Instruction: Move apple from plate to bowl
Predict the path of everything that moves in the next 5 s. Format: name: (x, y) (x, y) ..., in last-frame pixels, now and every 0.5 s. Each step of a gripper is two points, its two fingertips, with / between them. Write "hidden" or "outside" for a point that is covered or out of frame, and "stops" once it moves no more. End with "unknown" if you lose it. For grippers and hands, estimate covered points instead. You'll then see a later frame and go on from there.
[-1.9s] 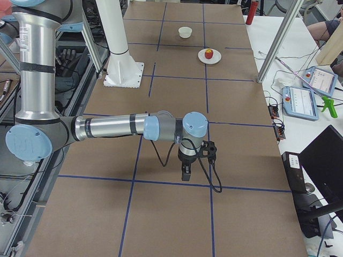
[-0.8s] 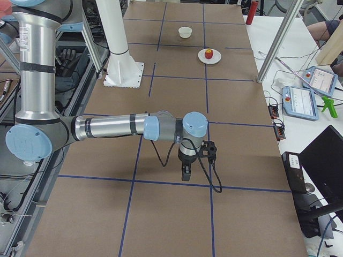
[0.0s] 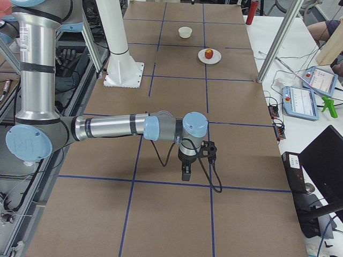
red apple: (209, 54) (209, 54) (209, 54) (209, 54) (209, 54) (209, 54) (209, 54) (209, 54) (209, 48) (210, 42) (210, 36)
right gripper: outside outside (196, 40)/(196, 36) (206, 49)/(206, 45) (210, 53)/(210, 49) (211, 54)/(211, 50) (212, 55)/(211, 51) (211, 56)/(211, 52) (210, 50)/(210, 46) (210, 44)/(210, 40) (210, 37)/(210, 34)

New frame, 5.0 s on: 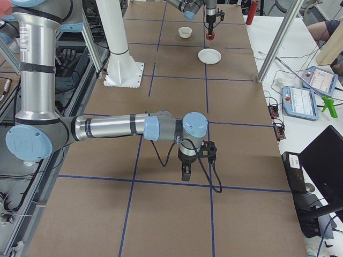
red apple: (210, 36) (204, 31) (197, 27) (191, 23) (188, 25) (186, 27) (184, 30) stops
right gripper: (210, 37)/(210, 34) (203, 33)/(204, 29) (197, 28)/(197, 25) (190, 24)/(191, 21) (188, 26)/(188, 23) (186, 29)/(187, 25) (184, 31)/(185, 28) (184, 32)/(184, 28) (184, 32)/(184, 28) (185, 29)/(185, 25) (187, 19)/(187, 15)

